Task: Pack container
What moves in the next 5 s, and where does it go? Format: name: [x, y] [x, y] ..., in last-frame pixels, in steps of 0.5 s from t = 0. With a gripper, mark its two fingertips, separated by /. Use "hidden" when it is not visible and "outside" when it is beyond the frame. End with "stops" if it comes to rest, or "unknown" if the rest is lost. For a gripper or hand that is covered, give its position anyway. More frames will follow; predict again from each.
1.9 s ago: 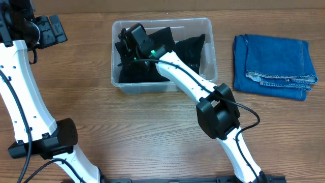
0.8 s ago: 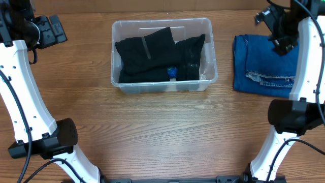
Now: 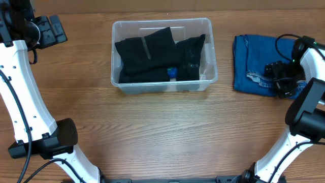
folded blue jeans: [273, 66] [273, 65] [273, 64] [272, 67] [257, 46] [217, 40] [177, 40] [168, 38] [166, 43] [167, 48] [172, 52]
robot's right gripper: [266, 78]/[276, 98] [267, 79]/[271, 85] [269, 80]/[270, 82] [279, 60]/[281, 61] [263, 41]/[265, 42] [212, 32]/[214, 33] [170, 32]/[172, 33] [161, 33]/[163, 34] [146, 36]/[164, 45] [135, 43]/[156, 50] [162, 46]/[162, 46]

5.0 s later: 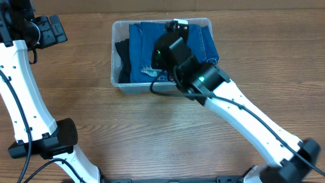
robot's right gripper: [162, 46]/[162, 46] [145, 50]/[145, 50] [144, 57]/[144, 57] [144, 62]/[144, 62] [144, 63]/[145, 63] [138, 49]/[165, 41] [185, 45]/[221, 37] [281, 41]/outside [262, 66]/[299, 67] [238, 88]/[268, 85] [234, 99]/[261, 97]

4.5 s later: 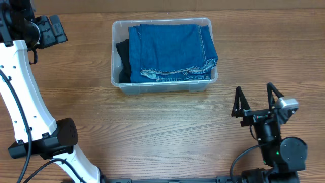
robot's left gripper: [30, 46]/[62, 34] [30, 46]/[62, 34] [30, 46]/[62, 34] [30, 46]/[62, 34] [30, 46]/[62, 34] [29, 12]/[62, 1] [39, 14]/[78, 8] [65, 76]/[97, 72] [77, 106]/[100, 98] [78, 112]/[102, 105] [80, 110]/[106, 106]
robot's right gripper: [238, 88]/[268, 85] [234, 99]/[261, 97] [231, 104]/[257, 102] stops

